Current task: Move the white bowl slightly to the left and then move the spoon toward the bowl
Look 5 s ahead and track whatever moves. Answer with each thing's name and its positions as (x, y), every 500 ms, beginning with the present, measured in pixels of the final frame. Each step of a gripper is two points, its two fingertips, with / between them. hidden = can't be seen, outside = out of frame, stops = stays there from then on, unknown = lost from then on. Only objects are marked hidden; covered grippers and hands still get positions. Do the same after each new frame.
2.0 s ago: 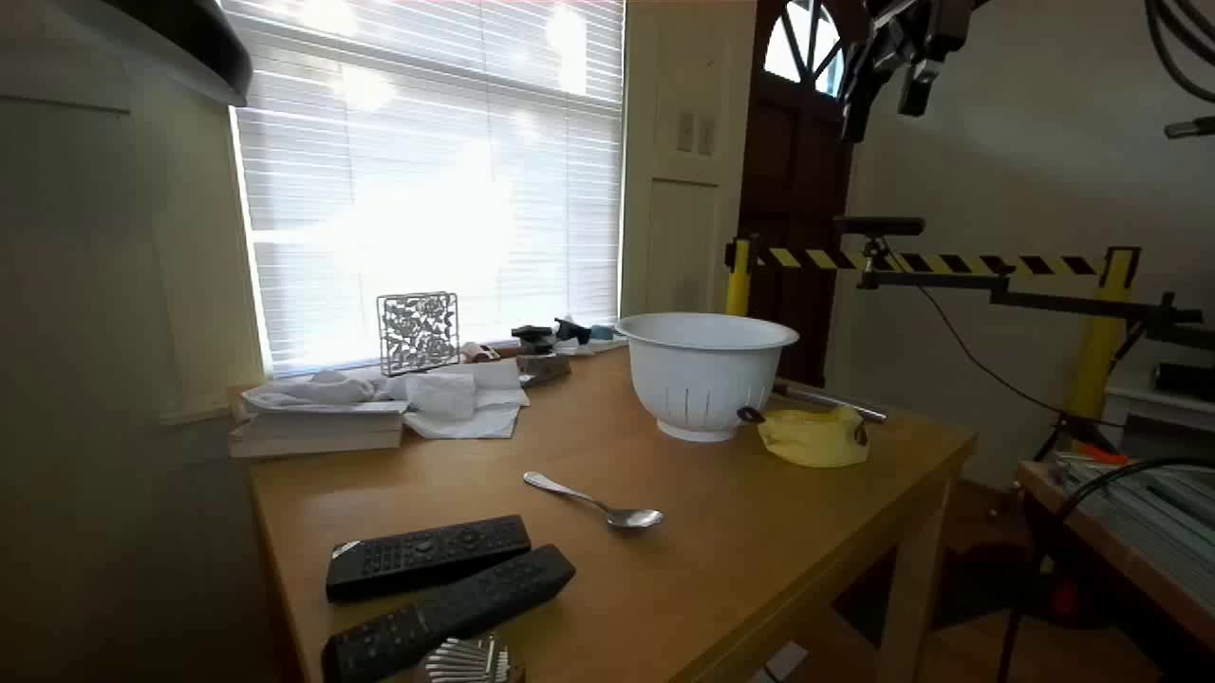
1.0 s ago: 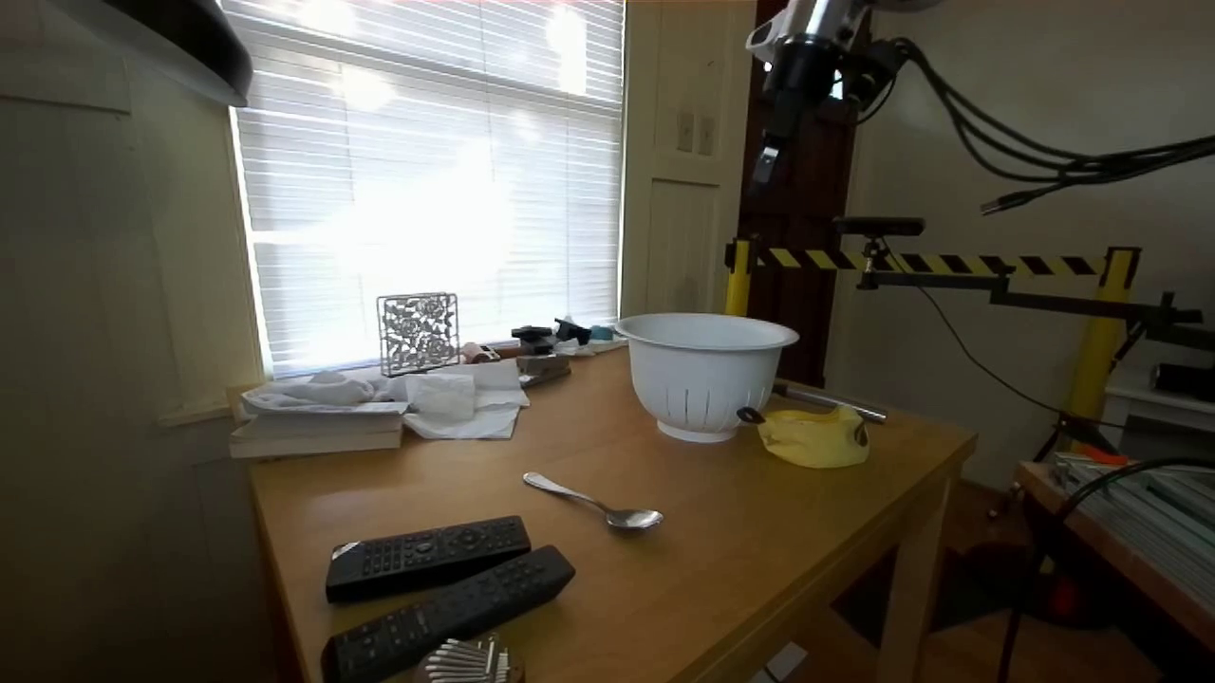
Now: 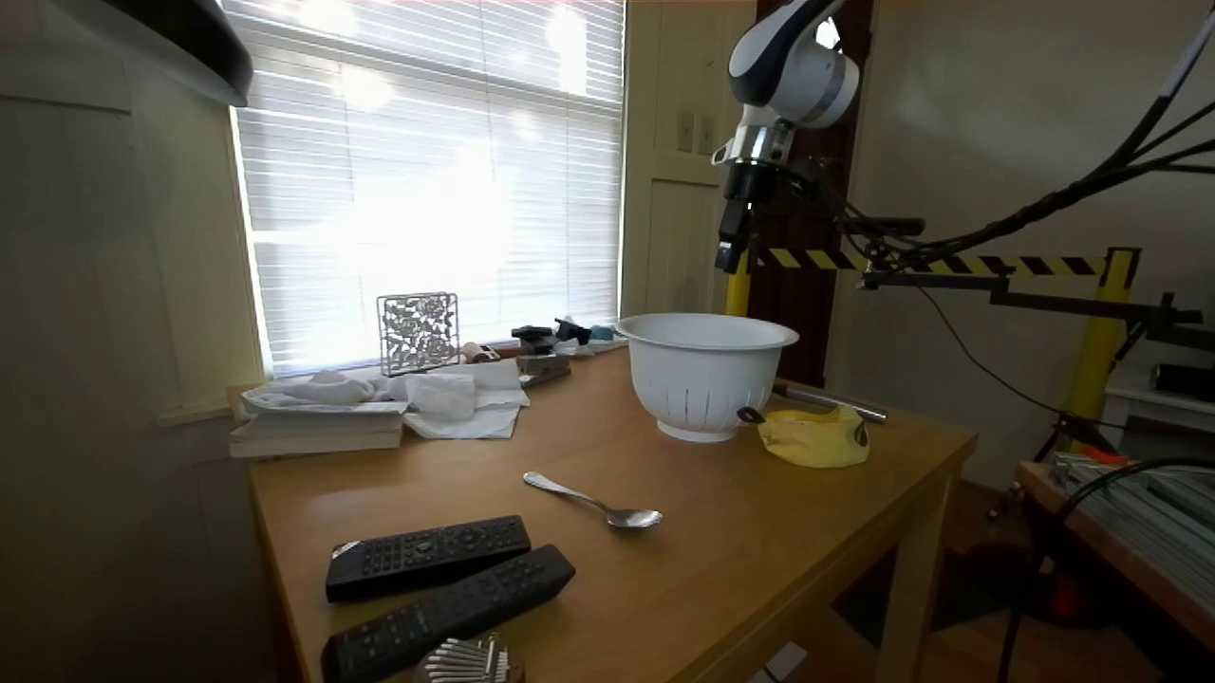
white bowl: (704, 374) (704, 374) (704, 374) (704, 374) (704, 371) (685, 349) (621, 293) (594, 286) (579, 308) (565, 335) (551, 355)
gripper: (731, 274)/(723, 270) (748, 295)/(742, 286) (750, 305)/(744, 298) (745, 334)/(738, 328) (733, 337)/(730, 334) (724, 324)/(722, 321) (679, 277)/(674, 273) (654, 266)/(648, 262) (644, 303)/(637, 300) (628, 319)/(621, 316) (625, 326)/(618, 323)

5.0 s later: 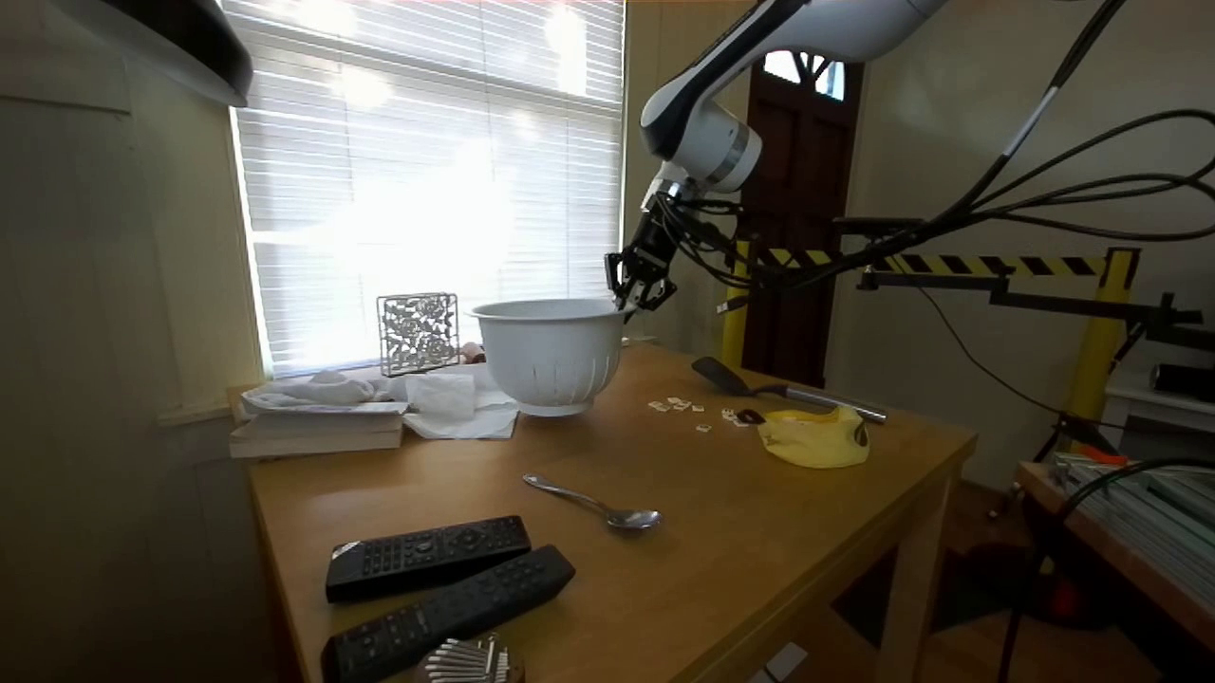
white bowl: (551, 355) (513, 354) (488, 366) (491, 375) (494, 384) stops
gripper: (625, 326)/(618, 323) (597, 320)/(589, 316) (576, 334)/(568, 331) (585, 344)/(568, 337) (611, 318)/(567, 301) (691, 269)/(654, 255) (744, 282)/(723, 273) (746, 292)/(721, 284) (748, 391)/(704, 394) (693, 423)/(642, 427) (690, 431)/(639, 436)

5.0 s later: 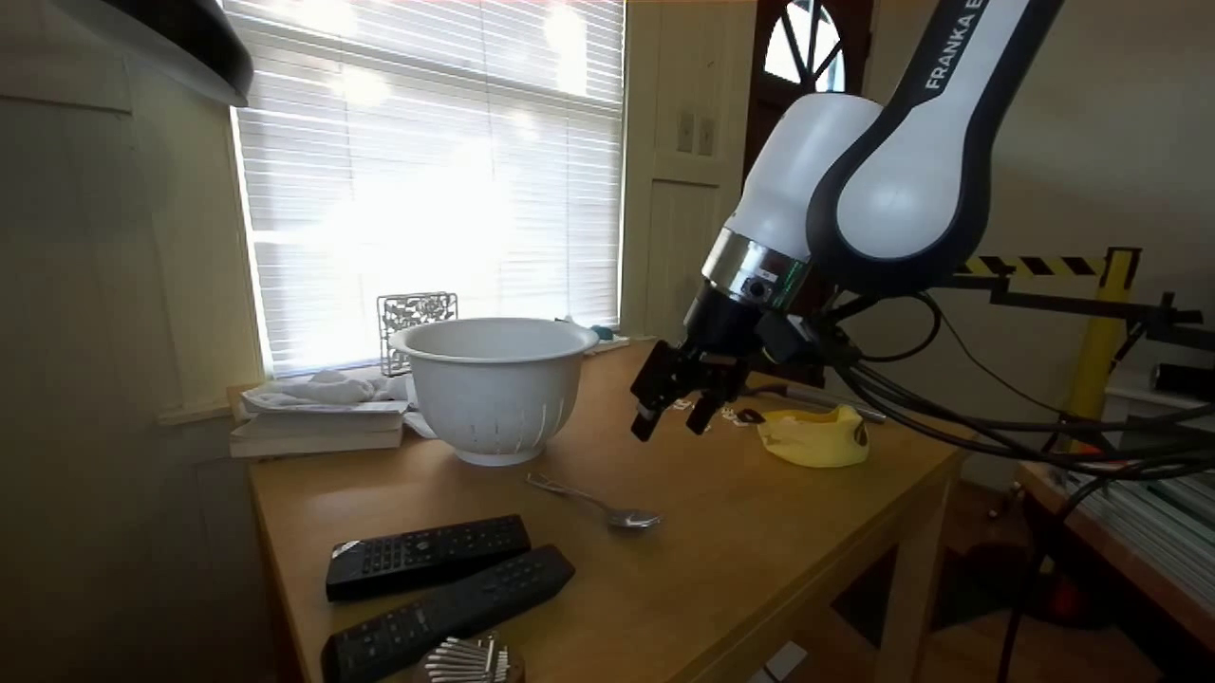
metal spoon: (594, 503) (594, 503) (594, 503) (594, 503) (594, 503) (594, 503) (556, 504) (514, 474) (498, 473) (492, 494) (485, 500)
gripper: (690, 431)/(639, 436) (670, 478)/(617, 491) (635, 483)/(584, 493) (613, 491)/(582, 496) (613, 496)/(580, 503) (598, 501)/(592, 503) (564, 508)/(560, 510) (516, 469)/(513, 472) (508, 469)/(506, 472) (503, 506)/(501, 509) (495, 500)/(492, 506)

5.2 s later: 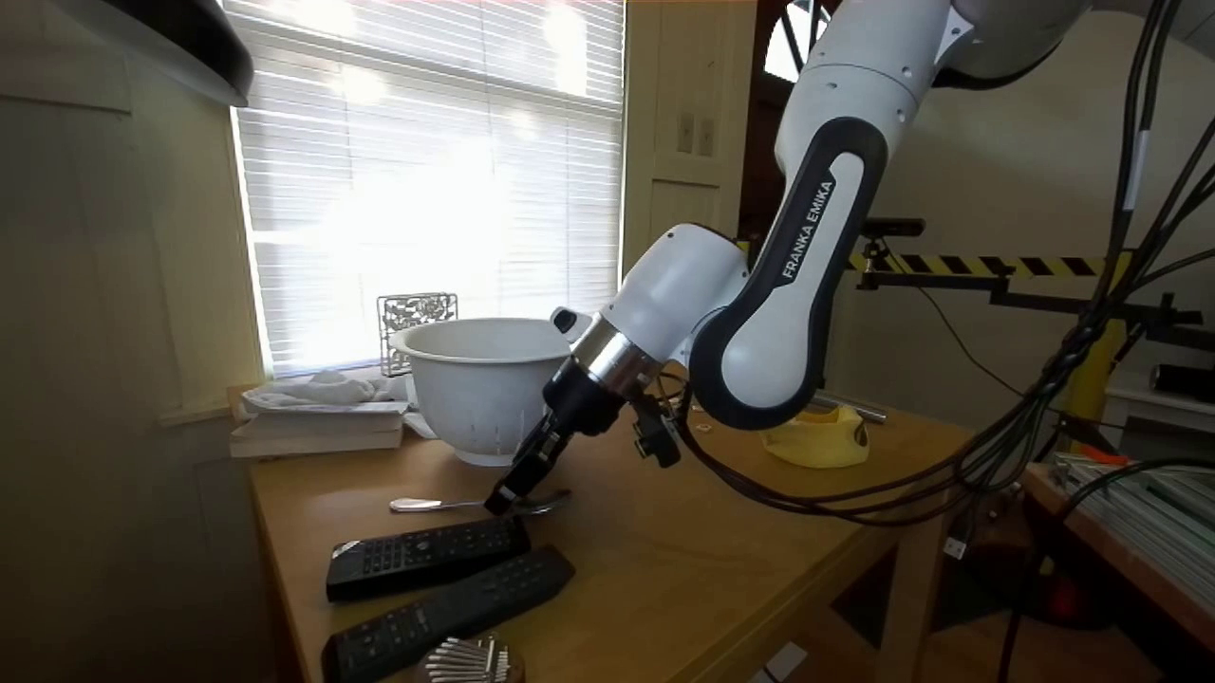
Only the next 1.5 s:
gripper: (500, 497)/(492, 511) (542, 454)/(510, 471) (647, 405)/(607, 409) (730, 278)/(691, 274)

